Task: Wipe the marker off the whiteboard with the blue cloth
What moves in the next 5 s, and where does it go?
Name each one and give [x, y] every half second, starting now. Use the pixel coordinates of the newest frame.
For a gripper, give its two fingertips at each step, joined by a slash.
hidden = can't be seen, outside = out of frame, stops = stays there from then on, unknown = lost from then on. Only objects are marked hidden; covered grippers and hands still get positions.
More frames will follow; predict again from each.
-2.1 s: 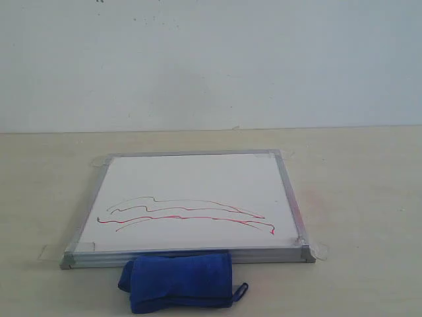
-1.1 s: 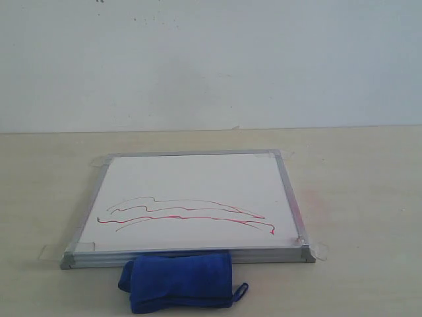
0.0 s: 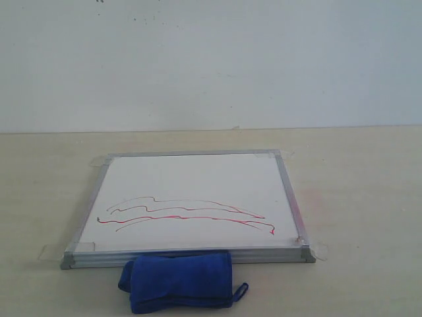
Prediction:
blue cloth: [179, 282] [179, 282] [179, 282] [179, 282] [179, 282] [179, 282] [179, 282] [179, 282] [178, 281] [174, 264] [143, 211]
robot's right gripper: outside outside outside [248, 236]/[248, 236] [162, 200]/[162, 200] [190, 248]/[190, 248] [152, 300]/[156, 277] [157, 296]/[161, 260] [166, 304]/[170, 268] [169, 287]/[170, 276] [127, 190]/[130, 179]

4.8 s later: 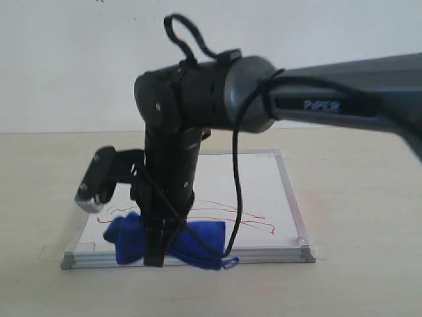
blue cloth: [168, 241] [105, 165] [92, 190] [94, 213] [94, 214] [90, 212] [91, 211] [133, 183] [126, 193] [114, 209] [101, 225]
robot's right gripper: [156, 247]/[158, 236] [93, 159]/[100, 150] [79, 181]/[86, 173] [78, 225]/[83, 217] [117, 188]/[122, 180] [59, 232]/[63, 222] [103, 198]/[107, 190] [117, 181]/[123, 175] [83, 230]/[87, 221] [151, 193]/[157, 188] [91, 234]/[96, 226]

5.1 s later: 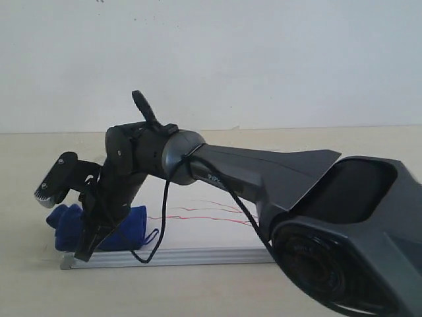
blue cloth: [99, 228] [154, 206] [119, 222] [206, 190] [176, 209] [216, 202] [198, 215] [200, 215] [237, 198] [215, 216] [234, 217]
robot's right gripper: [87, 239]/[92, 230] [178, 197]/[185, 193] [85, 242]/[90, 233] [212, 185]/[217, 179] [145, 230]/[148, 222] [228, 192]/[234, 188] [171, 222]/[176, 216] [202, 205]/[207, 199] [223, 196]/[229, 192] [203, 209]/[208, 204] [239, 213]/[246, 209]

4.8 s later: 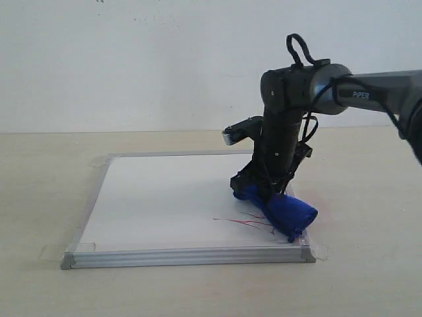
blue cloth: [277, 208] [169, 230] [264, 199] [209, 221] [277, 218] [269, 224] [276, 193] [291, 174] [302, 186] [313, 199] [318, 202]
robot's right gripper: [262, 204]/[268, 200] [157, 236]/[163, 229] [246, 201]/[252, 196] [188, 228]/[193, 221] [269, 220]/[274, 213] [250, 238]/[253, 230] [280, 212]/[287, 206] [295, 154]/[304, 153] [315, 170]/[324, 169] [305, 189]/[314, 189] [303, 187]/[312, 187]

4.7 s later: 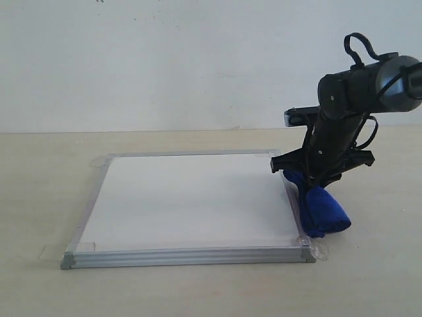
robot's right gripper: [304, 189]/[313, 188] [304, 186]/[313, 185] [306, 184]/[315, 184] [306, 190]/[314, 190] [301, 175]/[319, 175] [310, 193]/[311, 193] [318, 165]/[318, 165] [375, 180]/[375, 180] outside outside outside

